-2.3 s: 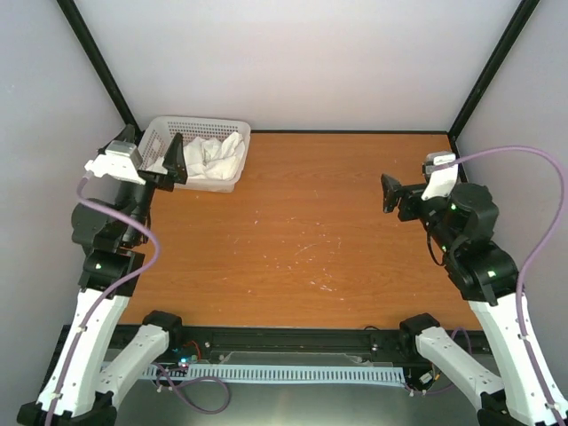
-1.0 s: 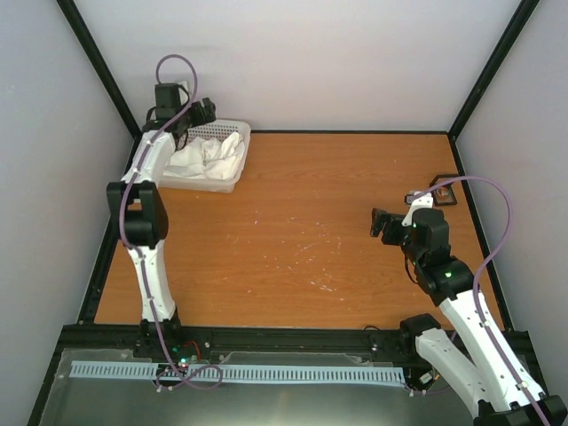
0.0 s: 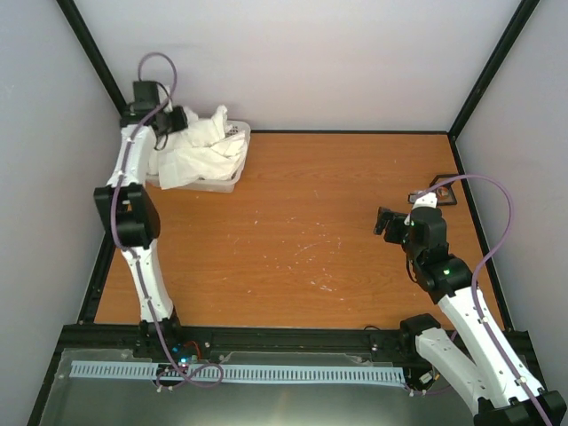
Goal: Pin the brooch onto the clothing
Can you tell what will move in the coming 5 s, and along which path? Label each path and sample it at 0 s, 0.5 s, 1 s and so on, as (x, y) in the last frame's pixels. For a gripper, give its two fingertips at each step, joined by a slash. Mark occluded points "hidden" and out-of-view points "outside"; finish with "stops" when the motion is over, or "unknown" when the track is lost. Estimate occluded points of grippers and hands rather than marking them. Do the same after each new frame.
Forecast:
white button-up shirt: (197, 151) (238, 144) (292, 174) (294, 222) (289, 244) (292, 235) (292, 170) (295, 205) (295, 239) (298, 242) (305, 249)
robot's left gripper: (182, 120)/(184, 119) (222, 77)/(223, 78) (276, 113)/(276, 114) (247, 175)/(257, 178) (224, 217)/(249, 211) (256, 226)/(266, 224) (260, 125)/(261, 125) (230, 204)/(253, 207) (211, 211)/(239, 204) (237, 221)/(260, 215) (251, 256)/(267, 249)
robot's right gripper: (382, 208)/(416, 215) (382, 208)/(416, 215) (350, 218)/(376, 217) (344, 226)/(368, 224) (316, 242)/(340, 243) (306, 238)/(321, 240) (335, 131)/(335, 131) (338, 229)/(354, 232) (334, 221)/(362, 225) (326, 193)/(353, 193) (351, 233)/(365, 237)

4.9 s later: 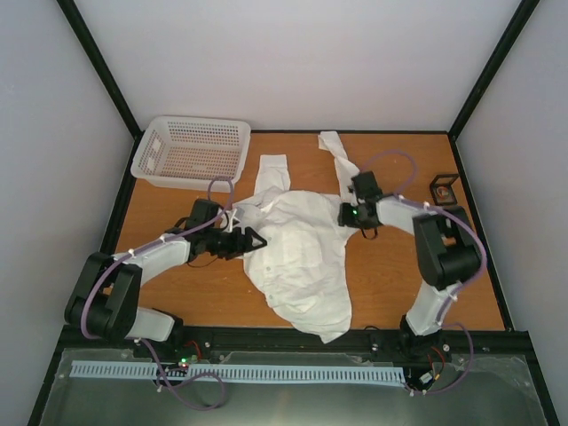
white button-up shirt: (303, 244) (306, 254) (308, 256) (313, 251) (319, 254) (323, 255) (326, 240) (331, 223) (334, 209) (315, 249) (317, 256)
robot's left gripper: (251, 250)/(267, 244) (234, 219)/(257, 217) (223, 209)/(250, 207) (227, 204)/(254, 204) (255, 190)/(275, 194) (301, 190)/(321, 198) (312, 222)/(314, 223) (287, 123)/(288, 124) (245, 117)/(246, 119) (262, 110)/(292, 115) (268, 156)/(294, 166)
robot's right gripper: (340, 220)/(354, 222) (330, 217)/(358, 217) (301, 209)/(317, 202) (315, 197)/(315, 197) (361, 253)/(361, 253) (371, 252)/(371, 252) (374, 242)/(375, 242) (405, 166)/(405, 166) (418, 136)/(418, 136) (387, 133)/(408, 133) (357, 185)/(388, 186)

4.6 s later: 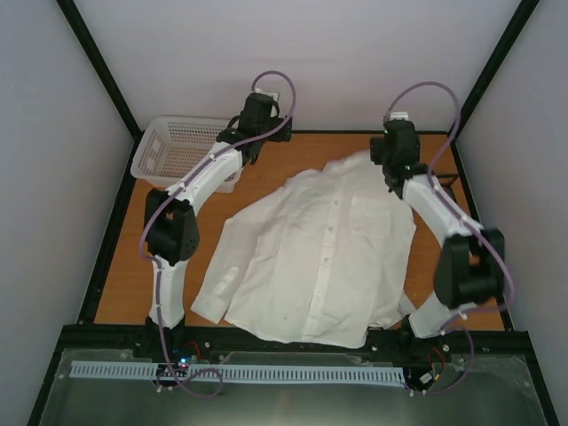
white button-up shirt: (315, 257) (317, 255) (319, 253) (301, 251) (291, 251) (291, 251) (291, 251) (291, 251) (293, 251) stops
robot's left gripper: (257, 117)/(289, 121) (276, 165)/(300, 176) (284, 231)/(307, 234) (233, 227)/(260, 221) (262, 212)/(285, 213) (255, 231)/(280, 227) (245, 233)/(269, 227) (248, 229)/(271, 223) (247, 227)/(270, 222) (242, 224)/(266, 219) (242, 225)/(267, 220)
robot's right gripper: (380, 140)/(408, 139) (352, 192)/(382, 194) (374, 212)/(402, 223) (385, 210)/(414, 224) (371, 247)/(385, 254) (377, 249)/(377, 249) (402, 225)/(415, 233) (363, 263)/(383, 272) (368, 271)/(378, 274) (413, 248)/(413, 248) (459, 217)/(459, 217)

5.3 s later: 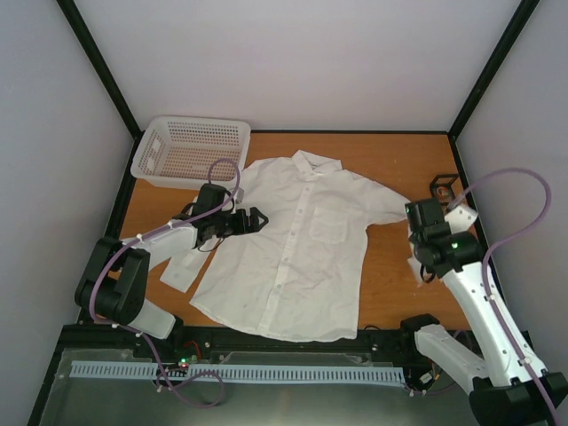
white button-up shirt: (295, 247) (297, 249) (293, 251) (287, 252) (283, 253) (283, 253) (289, 251) (296, 249) (301, 246) stops
robot's left gripper: (243, 225)/(267, 220) (244, 220)/(268, 216) (246, 205)/(269, 204) (245, 202)/(269, 201) (242, 201)/(267, 201) (244, 200)/(268, 200) stops
robot's right gripper: (440, 237)/(443, 239) (415, 227)/(445, 251) (400, 227)/(432, 240) (316, 257)/(341, 267) (370, 235)/(398, 251) (369, 231)/(384, 242) (395, 221)/(395, 221) (411, 189)/(430, 195) (417, 252)/(432, 269) (418, 256)/(419, 256) (440, 237)/(440, 237)

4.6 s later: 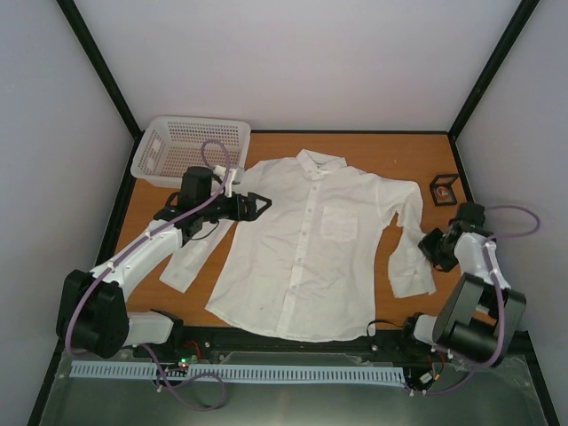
robot's right gripper: (427, 254)/(427, 254) (413, 241)/(414, 241) (381, 227)/(401, 239) (400, 255)/(408, 261) (436, 249)/(451, 263) (417, 243)/(439, 268) (436, 273)/(440, 304) (450, 260)/(459, 293) (463, 255)/(471, 289) (463, 267)/(467, 301) (426, 223)/(445, 249)

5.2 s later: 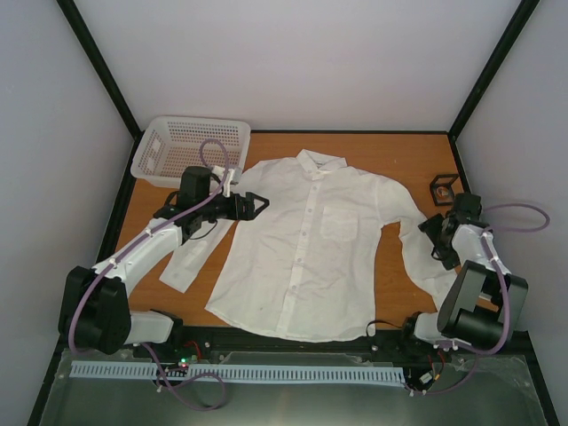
white button-up shirt: (305, 247) (305, 247) (305, 247) (308, 248) (309, 248) (309, 248) (338, 229) stops
robot's left gripper: (246, 200)/(268, 202) (245, 202)/(267, 204) (245, 201)/(267, 203) (244, 202)/(267, 204) (244, 203)/(267, 205) (242, 203)/(266, 204) (242, 207)/(266, 208) (207, 220)/(236, 213) (192, 248)/(212, 236) (210, 249)/(214, 248) (212, 207)/(213, 207)
robot's right gripper: (428, 232)/(446, 259) (450, 257)/(461, 289) (399, 220)/(420, 239) (426, 242)/(447, 266) (372, 191)/(401, 202) (347, 184)/(363, 187) (368, 163)/(385, 166) (305, 166)/(334, 163) (273, 230)/(301, 226) (273, 217)/(301, 214) (280, 214)/(309, 213)

